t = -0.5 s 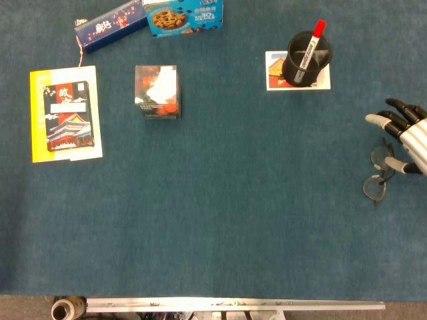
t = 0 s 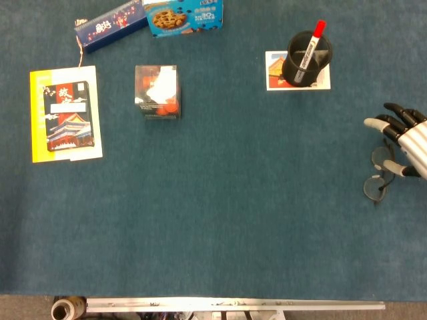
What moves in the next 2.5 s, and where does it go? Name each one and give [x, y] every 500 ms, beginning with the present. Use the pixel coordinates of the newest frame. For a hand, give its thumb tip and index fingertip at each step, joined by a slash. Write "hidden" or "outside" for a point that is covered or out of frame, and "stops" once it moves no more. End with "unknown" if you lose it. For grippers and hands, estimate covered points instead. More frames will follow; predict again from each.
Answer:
black-framed eyeglasses: [380, 173] [383, 177] [385, 180] stops
robot hand: [385, 163]/[365, 121] [387, 168]/[368, 127] [388, 171]/[370, 132] [385, 173]/[367, 132] [383, 167]/[365, 126] outside

